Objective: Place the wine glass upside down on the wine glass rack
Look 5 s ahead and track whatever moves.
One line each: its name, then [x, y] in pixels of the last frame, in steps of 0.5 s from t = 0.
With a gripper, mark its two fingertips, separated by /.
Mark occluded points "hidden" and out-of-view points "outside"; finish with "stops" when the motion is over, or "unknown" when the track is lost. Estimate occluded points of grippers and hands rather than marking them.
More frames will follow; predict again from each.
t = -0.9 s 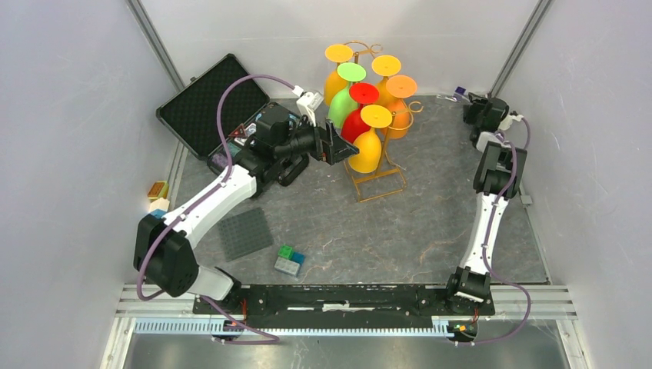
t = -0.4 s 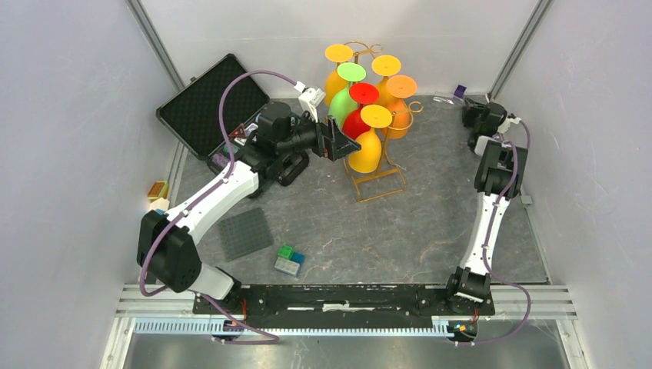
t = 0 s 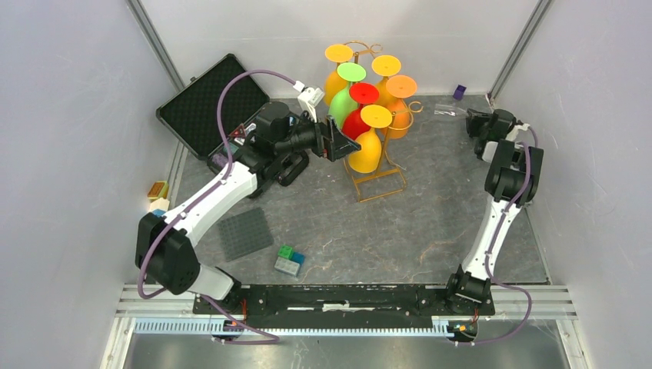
clear wine glass: [461, 113] [472, 97] [485, 94] [465, 116] [445, 123] [433, 131] [426, 123] [418, 120] [412, 122] stops
robot's left gripper: [344, 137]/[360, 146] [338, 129]/[354, 140] [335, 133]/[352, 142] [342, 123]/[357, 128] [363, 125]/[379, 127] [364, 126]/[382, 126] [359, 127]/[379, 127] [356, 128]/[376, 128] [355, 130]/[375, 130] stops
robot's right gripper: [471, 111]/[470, 116] [484, 88]/[485, 94] [490, 87]/[496, 90] [455, 114]/[462, 114] [437, 124]/[443, 122] [423, 134]/[428, 131] [415, 123]/[420, 120] [408, 120]/[413, 116] [404, 124]/[409, 121] [403, 128]/[416, 119] [408, 131]/[432, 117]

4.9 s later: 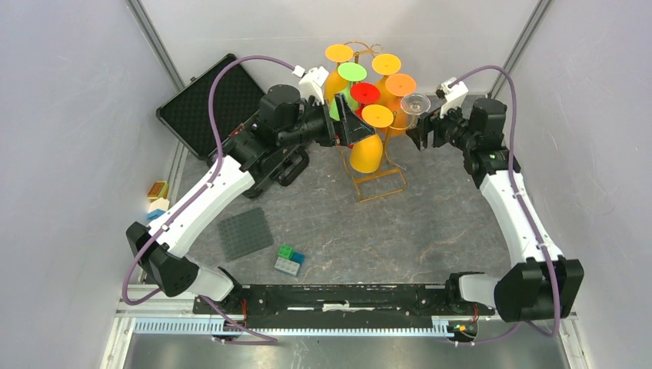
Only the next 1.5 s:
robot's left gripper: [352, 130]/[373, 130] [307, 116]/[329, 112] [254, 169]/[276, 163] [235, 175]/[260, 173]
robot's right gripper: [407, 131]/[429, 118] [420, 157]/[448, 145] [434, 205]/[464, 203] [438, 195]/[468, 195]

